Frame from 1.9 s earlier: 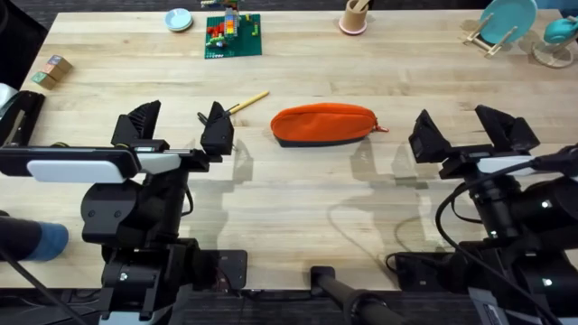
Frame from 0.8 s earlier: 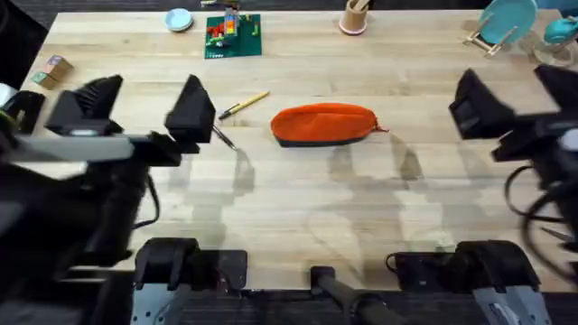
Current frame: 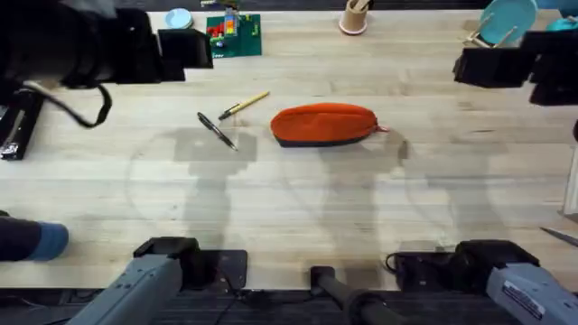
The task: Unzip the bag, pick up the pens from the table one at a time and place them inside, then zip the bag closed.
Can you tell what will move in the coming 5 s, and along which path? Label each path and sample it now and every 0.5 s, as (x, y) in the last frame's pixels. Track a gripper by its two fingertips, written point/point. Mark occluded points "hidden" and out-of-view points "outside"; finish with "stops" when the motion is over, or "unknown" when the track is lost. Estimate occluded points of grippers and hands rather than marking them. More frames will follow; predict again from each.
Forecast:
robot's left gripper: (131, 59)/(193, 57) (153, 71)/(208, 69) (189, 48)/(236, 70) (251, 70)/(266, 118) (276, 89)/(278, 126) (287, 101)/(286, 130) (289, 112)/(289, 114) stops
robot's right gripper: (462, 63)/(523, 64) (448, 72)/(504, 72) (446, 77)/(501, 78) (446, 77)/(501, 78) (446, 77)/(501, 78) (446, 77)/(501, 78) (446, 77)/(501, 78) (444, 86)/(501, 77) (413, 127)/(446, 99) (402, 139)/(419, 111) (383, 134)/(393, 109)

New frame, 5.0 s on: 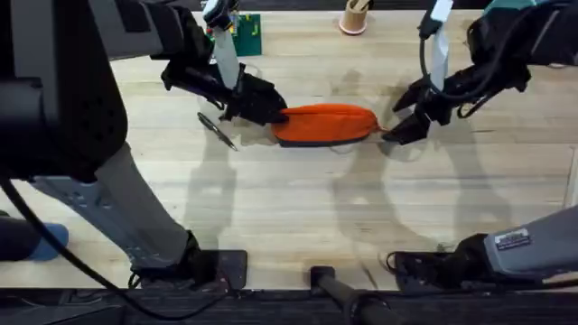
robot's right gripper: (383, 134)/(393, 109) (375, 128)/(384, 104) (372, 131)/(378, 111) (372, 131)/(377, 114) (375, 123)/(375, 123) (376, 124)/(376, 124) (380, 115)/(380, 115) (377, 111)/(377, 111) (359, 112)/(359, 112) (331, 105)/(331, 105) (304, 104)/(304, 104)

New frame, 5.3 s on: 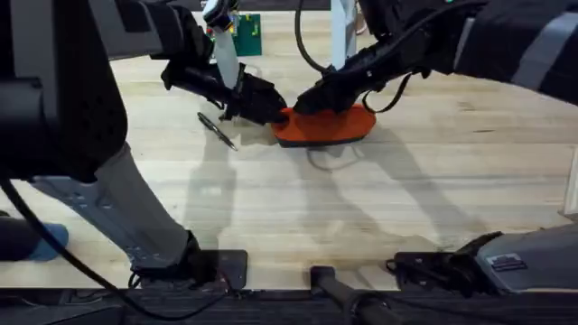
robot's left gripper: (289, 112)/(289, 112) (289, 112)/(289, 112) (289, 112)/(289, 112) (289, 112)/(289, 112) (290, 101)/(290, 115) (278, 69)/(280, 94) (248, 44)/(265, 64) (219, 50)/(252, 81) (209, 59)/(246, 97) stops
robot's right gripper: (295, 107)/(295, 107) (292, 109)/(292, 109) (292, 110)/(292, 110) (277, 131)/(299, 112) (281, 122)/(305, 100) (304, 112)/(331, 93) (348, 103)/(376, 86) (357, 107)/(372, 87) (367, 96)/(367, 96) (368, 103)/(368, 103) (360, 110)/(360, 110)

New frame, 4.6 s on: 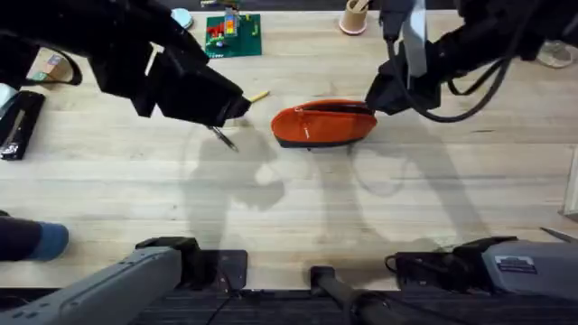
robot's left gripper: (209, 59)/(246, 97) (209, 59)/(246, 97) (209, 59)/(246, 97) (209, 59)/(246, 97) (209, 59)/(246, 97) (209, 59)/(246, 97) (209, 59)/(246, 97) (209, 59)/(246, 97) (197, 57)/(239, 89) (166, 67)/(220, 74) (175, 104)/(221, 94)
robot's right gripper: (366, 102)/(366, 102) (359, 112)/(359, 112) (355, 119)/(355, 119) (353, 121)/(353, 121) (353, 139)/(352, 106) (353, 139)/(352, 105) (363, 109)/(369, 71) (374, 93)/(393, 54) (397, 108)/(435, 83) (427, 110)/(476, 85) (430, 106)/(479, 88)

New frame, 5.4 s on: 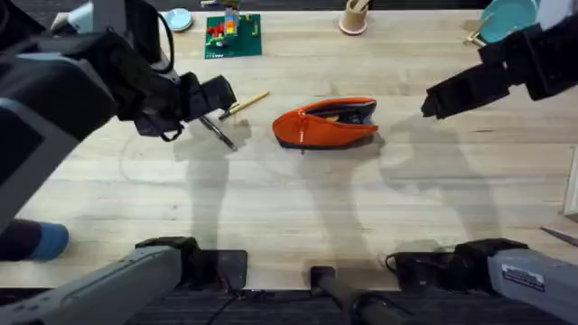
black pen: (217, 131) (213, 131) (210, 132) (208, 131) (212, 99) (259, 73) (338, 74) (357, 93) (354, 112) (351, 113) (348, 114)
robot's left gripper: (183, 124)/(221, 106) (193, 149)/(225, 127) (209, 138)/(209, 138) (209, 136)/(209, 136) (196, 110)/(196, 110) (247, 62)/(247, 62) (326, 70)/(326, 70) (349, 95)/(349, 95) (340, 111)/(340, 111) (339, 109)/(339, 109) (333, 93)/(345, 127)

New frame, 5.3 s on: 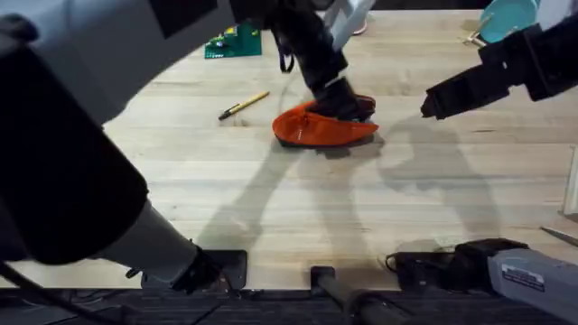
yellow pen: (244, 106) (244, 106) (244, 106) (244, 106) (244, 105) (242, 103) (240, 101) (237, 90) (233, 73) (253, 80) (269, 85)
robot's left gripper: (337, 75)/(353, 109) (304, 41)/(337, 75) (223, 35)/(260, 64) (227, 54)/(253, 78) (237, 81)/(257, 99) (240, 86)/(254, 99) (250, 94)/(250, 94) (248, 96)/(249, 96) (244, 65)/(245, 65) (262, 60)/(262, 60) (290, 80)/(290, 80)
robot's right gripper: (426, 108)/(472, 92) (427, 108)/(472, 92) (427, 109)/(472, 93) (430, 121)/(475, 105) (429, 120)/(475, 104) (428, 120)/(473, 104) (423, 120)/(467, 105) stops

